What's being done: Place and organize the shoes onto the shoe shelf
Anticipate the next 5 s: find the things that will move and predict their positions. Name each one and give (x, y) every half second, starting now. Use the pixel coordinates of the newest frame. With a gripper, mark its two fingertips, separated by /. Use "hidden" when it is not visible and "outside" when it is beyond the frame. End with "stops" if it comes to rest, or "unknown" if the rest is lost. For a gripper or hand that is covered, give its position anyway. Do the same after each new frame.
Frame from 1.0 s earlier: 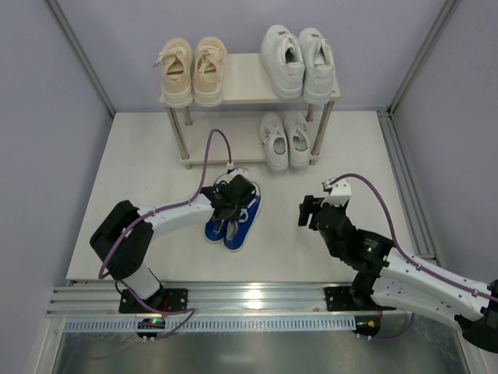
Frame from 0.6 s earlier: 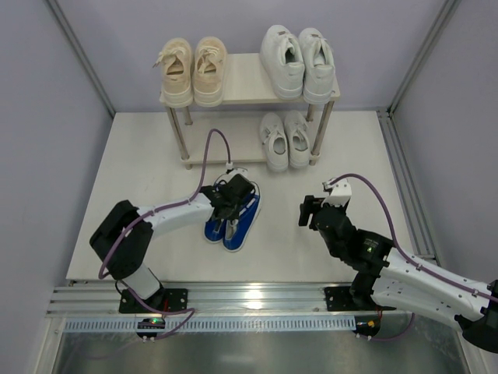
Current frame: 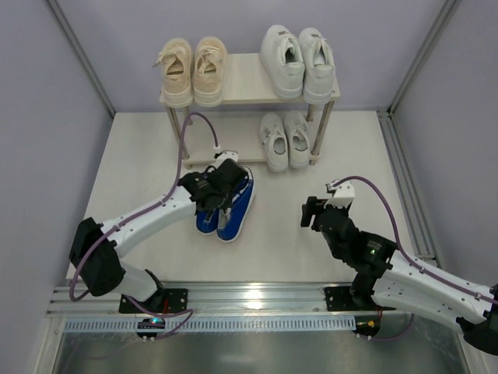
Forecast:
left blue sneaker: (210, 200) (202, 164) (205, 147) (203, 144) (204, 149) (204, 139) (199, 132) stops
right blue sneaker: (236, 205) (227, 166) (230, 151) (228, 148) (230, 153) (230, 143) (224, 134) stops
beige sneaker: (209, 72) (209, 72) (212, 64) stops
robot's left gripper: (221, 199)/(222, 199) (212, 164)/(213, 164) (216, 146)/(216, 146) (215, 144)/(215, 144) (215, 150)/(215, 150) (216, 141)/(216, 141) (211, 131)/(211, 131) (210, 129)/(211, 129) (205, 121)/(218, 119) (196, 123)/(218, 120) (180, 122)/(209, 113)
robot's right gripper: (304, 205)/(326, 205) (306, 205)/(328, 204) (305, 205)/(327, 204) (306, 206)/(328, 205) (306, 208)/(329, 207) (308, 210)/(330, 209) (309, 211)/(331, 211) (309, 212)/(331, 211) (309, 213)/(331, 212) stops

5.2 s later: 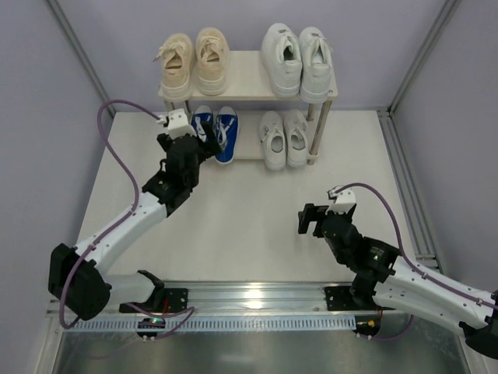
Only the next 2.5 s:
robot's left gripper: (184, 142)/(213, 134) (188, 173)/(217, 174) (188, 180)/(212, 188) (187, 180)/(210, 189) (169, 170)/(194, 180) (168, 172)/(191, 181)
robot's right gripper: (300, 213)/(328, 211) (304, 192)/(333, 190) (302, 185)/(331, 180) (303, 185)/(333, 179) (311, 185)/(339, 179) (312, 188)/(339, 182)

